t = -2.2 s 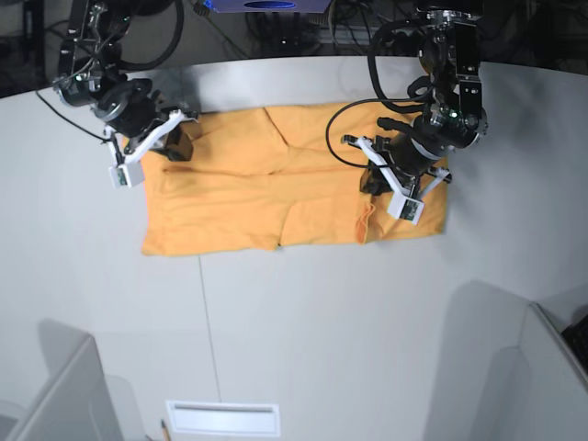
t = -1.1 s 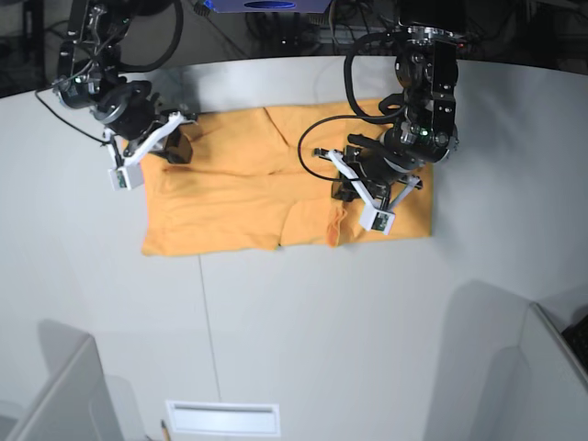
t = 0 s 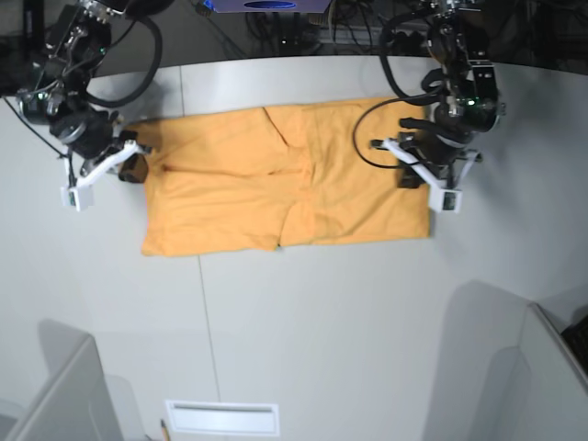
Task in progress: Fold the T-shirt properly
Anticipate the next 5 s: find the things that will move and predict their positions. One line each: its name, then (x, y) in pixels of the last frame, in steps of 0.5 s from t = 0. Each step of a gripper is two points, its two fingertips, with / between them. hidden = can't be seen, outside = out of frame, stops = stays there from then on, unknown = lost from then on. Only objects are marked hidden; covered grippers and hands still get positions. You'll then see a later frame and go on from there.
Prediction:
orange T-shirt: (287, 175) (287, 175) (287, 175) (286, 174) (280, 173) (290, 177) (315, 178) (332, 177) (344, 176) (348, 176) (353, 176)
robot's left gripper: (395, 187)/(389, 186) (521, 134)/(521, 134) (530, 125)/(530, 125) (483, 145)/(483, 145) (458, 179)/(458, 179) (451, 184)/(451, 184) (439, 179)/(439, 179) (422, 179)/(422, 179) (417, 172)/(417, 172) (416, 169)/(416, 169) (421, 169)/(420, 169)
robot's right gripper: (138, 185)/(134, 184) (137, 215)/(113, 201) (191, 205)/(166, 197) (181, 197)/(178, 195) (167, 196)/(165, 195) (198, 223)/(195, 222) (283, 226)/(280, 226) (331, 221)/(327, 221) (373, 211)/(369, 212) (377, 220)/(373, 220) (385, 207)/(381, 207)

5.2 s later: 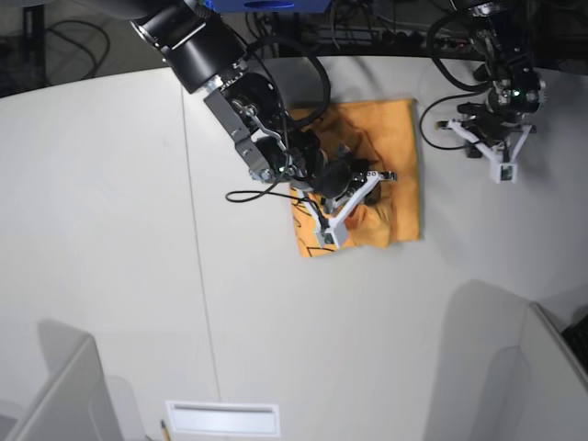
robot's left gripper: (464, 156)/(464, 156) (543, 128)/(543, 128) (543, 128)/(543, 128) (538, 121)/(538, 121) stops
robot's right gripper: (373, 205)/(370, 205) (392, 198)/(365, 198) (449, 194)/(421, 205) (414, 224)/(410, 226) (320, 228)/(320, 228) (385, 153)/(385, 153) (408, 170)/(408, 170) (383, 187)/(358, 199) (389, 200)/(387, 201) (422, 218)/(420, 219) (429, 255)/(423, 257)

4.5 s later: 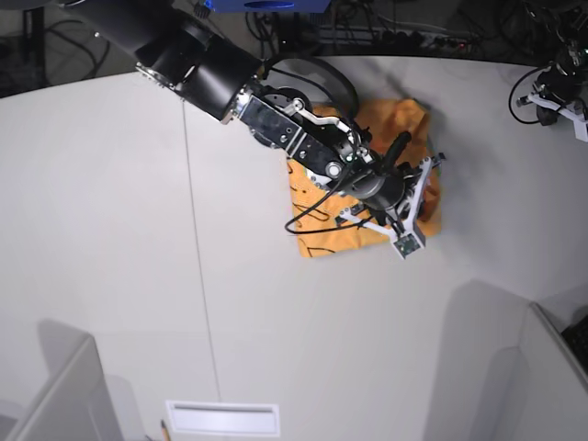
orange T-shirt: (361, 175) (362, 175) (363, 175) (363, 175) (363, 175) (364, 174) (365, 174) (365, 174) (365, 174) (362, 174) (320, 158)
robot's left gripper: (541, 124)/(541, 124) (541, 124)/(541, 124) (542, 124)/(542, 124) (549, 134)/(549, 134) (572, 114)/(572, 114) (578, 112)/(578, 112) (533, 138)/(533, 138) (510, 149)/(479, 157) (440, 165)/(407, 169) (403, 168)/(399, 168) (354, 184)/(351, 180)
robot's right gripper: (422, 218)/(420, 219) (429, 255)/(423, 257) (445, 207)/(431, 215) (381, 154)/(381, 154) (435, 129)/(435, 129) (451, 140)/(451, 140) (440, 113)/(440, 113) (325, 186)/(325, 186) (286, 185)/(286, 185) (211, 188)/(211, 188) (148, 183)/(148, 183)

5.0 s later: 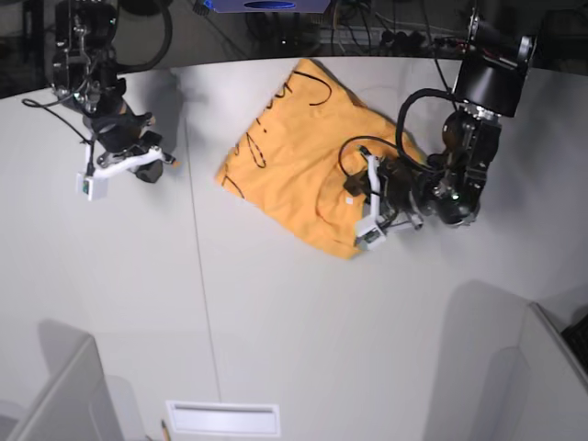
orange T-shirt: (320, 158) (297, 167) (286, 170) stops
robot's left gripper: (354, 184)/(351, 180) (315, 199)/(314, 193) (298, 202)/(299, 196) (289, 200)/(289, 195) (286, 209)/(287, 199) (265, 305)/(260, 256) (423, 259)/(423, 259) (460, 111)/(460, 111) outside outside outside
robot's right gripper: (148, 183)/(148, 183) (123, 151)/(123, 151) (125, 146)/(125, 146) (126, 151)/(126, 151) (126, 154)/(126, 154) (126, 155)/(126, 155) (106, 142)/(106, 142) (104, 52)/(104, 52) outside outside outside

